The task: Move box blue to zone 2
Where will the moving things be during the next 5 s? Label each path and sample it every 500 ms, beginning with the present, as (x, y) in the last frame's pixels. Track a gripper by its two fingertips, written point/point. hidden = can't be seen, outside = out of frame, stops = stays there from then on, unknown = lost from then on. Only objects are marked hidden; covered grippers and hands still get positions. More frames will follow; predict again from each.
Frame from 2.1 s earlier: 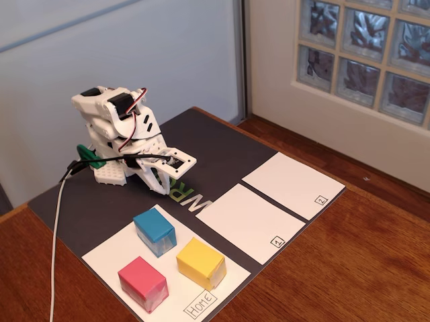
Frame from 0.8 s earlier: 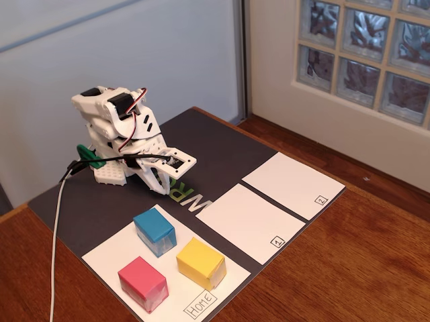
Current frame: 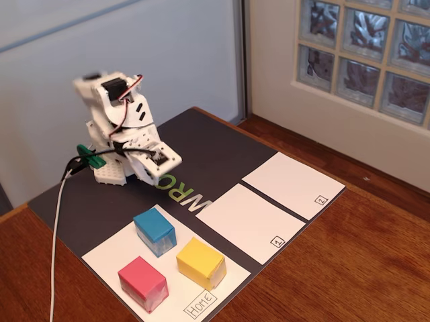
blue box: (155, 232) (155, 232) (155, 232) (155, 232) (155, 232) (156, 232) (159, 229) (158, 209) (154, 177) (178, 153) (202, 141)
gripper: (154, 185)/(154, 185) (151, 189)/(151, 189) (152, 203)/(146, 207) (160, 205)/(125, 229) (165, 216)/(128, 242) (167, 225)/(131, 251) (168, 227)/(152, 239) (164, 214)/(148, 225) (162, 178)/(146, 188) (180, 147)/(166, 157) (207, 135)/(194, 145)

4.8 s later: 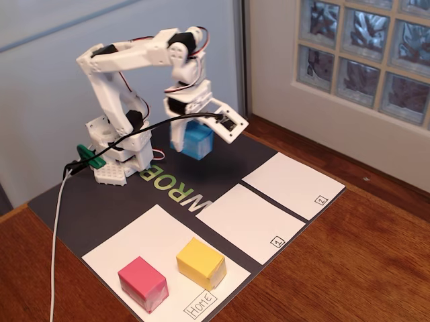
blue box: (192, 138) (216, 144) (242, 155) (265, 165) (278, 172) (279, 173) (280, 175) (279, 177) (277, 179) stops
gripper: (193, 138)/(181, 147) (220, 140)/(208, 149) (247, 155)/(236, 165) (266, 168)/(255, 179) (283, 169)/(273, 181) (281, 177)/(271, 188) (279, 179)/(268, 191) (274, 180)/(260, 196) (273, 181)/(254, 200) (285, 172)/(265, 194) (290, 161)/(271, 185)

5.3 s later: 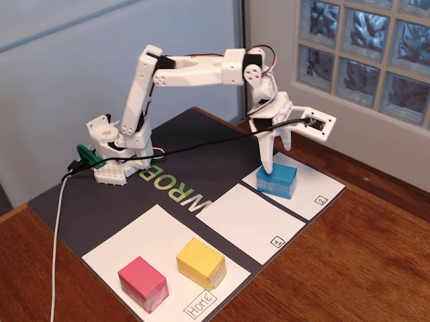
gripper: (289, 149)/(272, 173) (261, 157)/(256, 162) (220, 174)/(220, 174) (177, 190)/(177, 190) (166, 182)/(166, 182) (169, 179)/(169, 179) (166, 185)/(166, 185) (169, 189)/(169, 189) (166, 196)/(166, 196) (163, 193)/(163, 193) (162, 192)/(162, 192)

